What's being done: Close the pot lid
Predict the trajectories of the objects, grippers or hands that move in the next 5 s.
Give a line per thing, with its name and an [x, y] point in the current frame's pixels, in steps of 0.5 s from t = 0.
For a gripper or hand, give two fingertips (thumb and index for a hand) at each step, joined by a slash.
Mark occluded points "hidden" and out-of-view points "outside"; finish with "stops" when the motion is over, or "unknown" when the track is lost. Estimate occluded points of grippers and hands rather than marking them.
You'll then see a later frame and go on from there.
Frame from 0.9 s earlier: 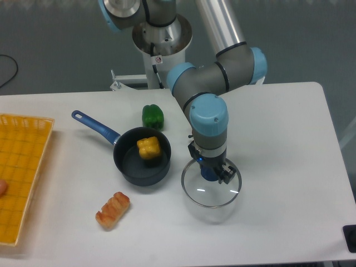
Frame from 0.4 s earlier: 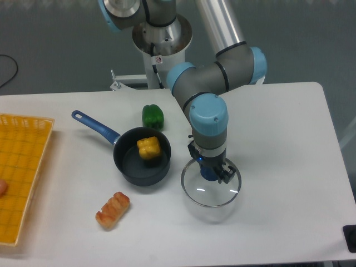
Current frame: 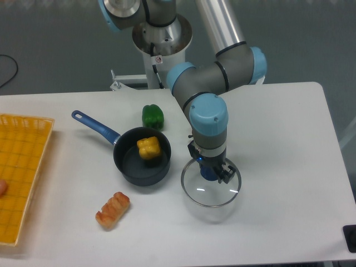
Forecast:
glass pot lid with blue knob: [211, 182] [210, 181] [204, 176] [185, 167] [162, 161] [148, 158] [144, 154] [142, 152] stops
gripper: [219, 179]/[205, 168] [219, 178]/[205, 168] [212, 174]/[198, 163] [195, 166]/[181, 155] [169, 159]/[156, 147] [155, 156]/[142, 145] [150, 153]/[137, 141] [148, 150]/[136, 138] [147, 151]/[135, 140] stops

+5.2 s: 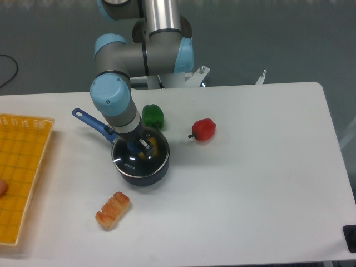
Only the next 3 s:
glass pot lid with blue knob: [140, 152] [140, 152] [140, 152] [140, 152] [140, 152] [140, 152] [134, 145]
human hand on the left: outside outside outside outside [100, 212]/[102, 197] [135, 169]/[127, 149] [136, 146]/[125, 127]
gripper: [146, 152]/[134, 140] [146, 152]/[134, 140] [150, 155]/[130, 136] [151, 157]/[131, 138] [165, 160]/[143, 142] [204, 154]/[180, 136] [255, 139]/[231, 120]

